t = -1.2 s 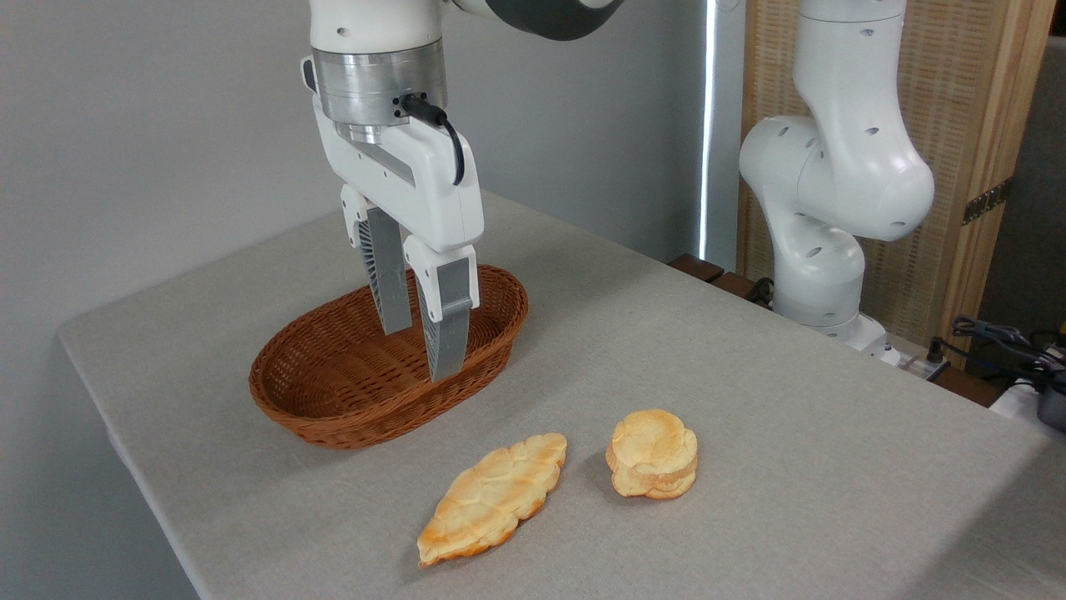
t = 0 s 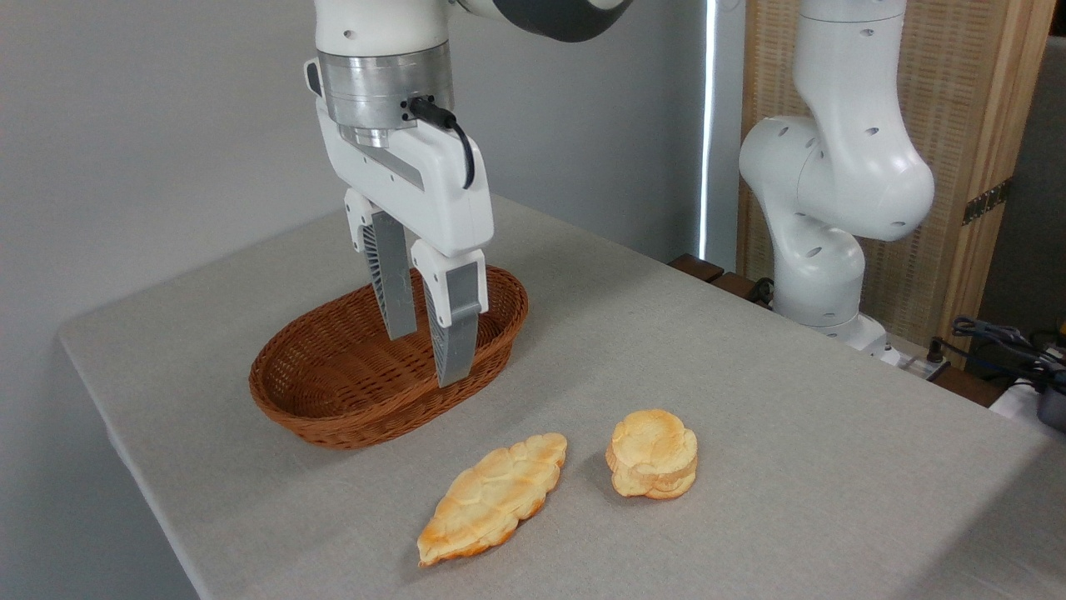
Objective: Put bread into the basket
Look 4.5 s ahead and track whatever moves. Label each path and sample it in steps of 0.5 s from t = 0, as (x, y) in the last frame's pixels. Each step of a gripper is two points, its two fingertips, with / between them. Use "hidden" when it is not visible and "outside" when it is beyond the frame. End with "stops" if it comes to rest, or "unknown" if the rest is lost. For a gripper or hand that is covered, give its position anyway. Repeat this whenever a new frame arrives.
long golden bread: (493, 497) (493, 497) (493, 497) (493, 497) (492, 498) (492, 500) (454, 442) (391, 346) (395, 316) (376, 350)
robot gripper: (401, 337)/(453, 383) (431, 382)/(486, 430) (460, 427)/(518, 477) (467, 453)/(517, 496) (473, 470)/(515, 504) (479, 487)/(514, 512) (447, 435)/(474, 456) (390, 338)/(408, 358) (394, 310)/(410, 328) (393, 302)/(423, 334)

